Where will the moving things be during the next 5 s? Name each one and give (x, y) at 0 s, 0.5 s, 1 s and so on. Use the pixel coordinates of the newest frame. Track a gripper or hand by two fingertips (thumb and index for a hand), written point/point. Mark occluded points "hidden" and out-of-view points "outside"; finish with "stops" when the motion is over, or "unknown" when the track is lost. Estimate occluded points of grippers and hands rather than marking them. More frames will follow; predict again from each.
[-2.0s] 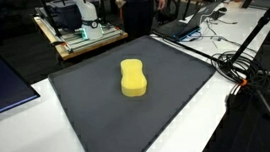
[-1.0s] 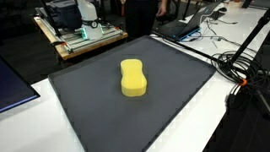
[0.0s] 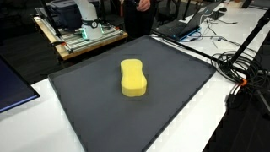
thin wooden stick: hidden hidden hidden hidden hidden hidden (136, 1) (137, 3) (138, 6) (142, 9) (145, 30)
human hand on the left: outside (126, 2)/(125, 5) (122, 1)/(121, 5) (121, 1)/(119, 4) (121, 1)/(120, 4) (124, 1)/(123, 4) (127, 2)/(124, 5) (127, 2)/(122, 6) stops
human hand on the right: (139, 6)/(137, 9) (127, 4)/(125, 8) (122, 1)/(120, 4) (121, 1)/(120, 3) (126, 4)/(125, 7) (139, 13)/(138, 17) (152, 11)/(151, 14) (156, 6)/(155, 10) (154, 5)/(153, 9) (154, 4)/(153, 8) outside
gripper: outside outside outside outside outside outside outside outside outside (143, 0)/(145, 0) (147, 22)/(150, 22)

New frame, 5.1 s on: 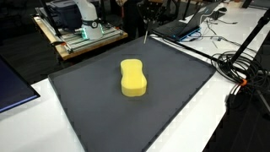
thin wooden stick: (146, 35) (142, 49) (138, 61) (138, 65) (138, 66) (138, 67) (138, 66) (138, 60) (138, 47) (144, 38) (150, 38)
human hand on the left: (126, 1)/(121, 5) (125, 1)/(121, 5) (124, 2)/(120, 6) (120, 8)/(119, 13) (120, 9)/(121, 15) (120, 9)/(121, 15) (121, 6)/(120, 10) (123, 2)/(121, 4) (126, 1)/(123, 4) (128, 1)/(124, 5) (130, 2)/(125, 6)
gripper: (146, 29)/(149, 29) (139, 48)/(142, 48) (138, 56)/(140, 57) (136, 62)/(138, 62) (137, 63)/(139, 63) (137, 63)/(139, 64) (137, 64)/(139, 64) (137, 58)/(140, 58) (138, 41)/(140, 42) (146, 31)/(148, 32) (154, 33)/(155, 34)

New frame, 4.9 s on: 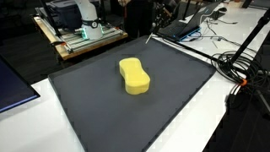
thin wooden stick: (149, 37) (154, 45) (156, 47) (156, 56) (153, 60) (153, 63) (143, 63) (132, 62) (127, 62) (123, 63) (118, 64)
human hand on the left: (130, 2)/(124, 6) (130, 2)/(125, 7) (130, 2)/(125, 7) (130, 2)/(124, 7) (129, 2)/(124, 6) (127, 2)/(122, 6) outside outside outside (124, 0)/(121, 3) (123, 0)/(120, 3)
human hand on the right: outside outside outside (159, 1)/(160, 4) (159, 2)/(160, 5) (159, 2)/(160, 5) (157, 4)/(157, 7) (155, 6)/(154, 10) stops
gripper: (153, 31)/(154, 33) (158, 40)/(160, 41) (159, 42)/(161, 43) (160, 51)/(162, 52) (155, 56)/(157, 57) (154, 59)/(157, 59) (144, 61)/(146, 61) (129, 57)/(132, 57) (120, 61)/(122, 60) (117, 61)/(120, 60) (114, 61)/(116, 60)

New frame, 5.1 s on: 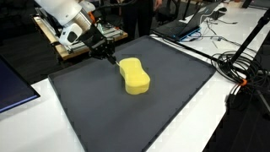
thin wooden stick: (118, 64) (113, 61) (111, 56) (116, 49) (125, 47) (129, 49) (132, 51) (132, 51) (132, 51) (134, 50) (139, 48)
gripper: (112, 62)/(114, 61) (106, 59)/(108, 58) (105, 54)/(106, 52) (111, 46)/(113, 44) (123, 42)/(125, 41) (131, 38)/(133, 37) (129, 51)/(131, 50) (130, 49)/(131, 49) (130, 48)/(132, 48) (132, 47)/(134, 46) (140, 43)/(142, 42)

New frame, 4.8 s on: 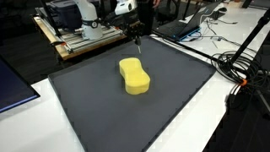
thin wooden stick: (139, 48) (140, 48) (139, 58) (139, 65) (140, 71) (141, 76) (142, 71) (142, 66) (143, 62) (146, 58) (150, 54)
gripper: (137, 44)/(139, 43) (139, 43)/(141, 42) (136, 52)/(138, 51) (140, 65)/(142, 65) (141, 72)/(143, 71) (141, 72)/(143, 72) (141, 72)/(143, 72) (141, 69)/(144, 69) (144, 51)/(146, 51) (150, 44)/(152, 44) (153, 45)/(155, 46)

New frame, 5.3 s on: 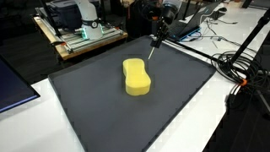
thin wooden stick: (152, 52) (153, 51) (158, 50) (156, 56) (155, 63) (151, 71) (149, 77) (145, 78) (139, 83) (132, 88) (127, 92)
human hand on the left: (131, 2)/(126, 6) (131, 2)/(126, 6) (131, 2)/(125, 7) (130, 2)/(125, 7) (129, 3)/(124, 7) (128, 3)/(124, 7) (128, 3)/(124, 8) (129, 3)/(125, 8) outside outside (125, 1)/(122, 4)
gripper: (155, 46)/(156, 47) (155, 45)/(157, 46) (161, 44)/(163, 45) (163, 49)/(164, 50) (157, 57)/(159, 57) (151, 66)/(153, 66) (149, 73)/(152, 72) (144, 74)/(147, 73) (134, 80)/(138, 79) (128, 90)/(132, 89) (120, 86)/(123, 85)

